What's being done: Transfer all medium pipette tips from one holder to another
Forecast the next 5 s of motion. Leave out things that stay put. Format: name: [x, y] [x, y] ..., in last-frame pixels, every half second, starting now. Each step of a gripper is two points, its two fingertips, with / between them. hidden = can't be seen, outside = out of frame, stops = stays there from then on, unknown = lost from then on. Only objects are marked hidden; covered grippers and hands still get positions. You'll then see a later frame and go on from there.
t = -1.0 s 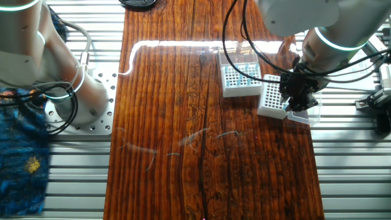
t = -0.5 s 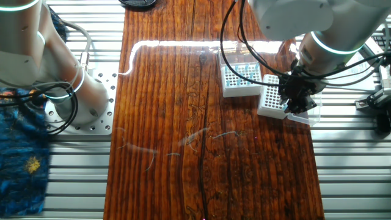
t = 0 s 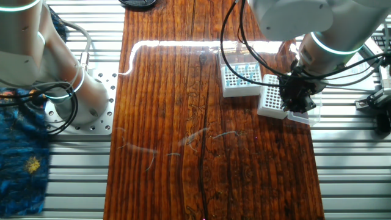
translucent blue pipette tip: [283, 108] [284, 107] [286, 103] [281, 88] [276, 74] [267, 76] [263, 78] stops
gripper: [284, 106]/[287, 111] [287, 105]/[288, 107] [289, 95]/[291, 97] [288, 77]/[289, 79] [277, 68]/[278, 70] [269, 73]/[270, 75] [265, 73]/[266, 75] [264, 73]/[265, 74] [263, 74]/[264, 75] [262, 73]/[265, 78] [265, 80]/[268, 85]

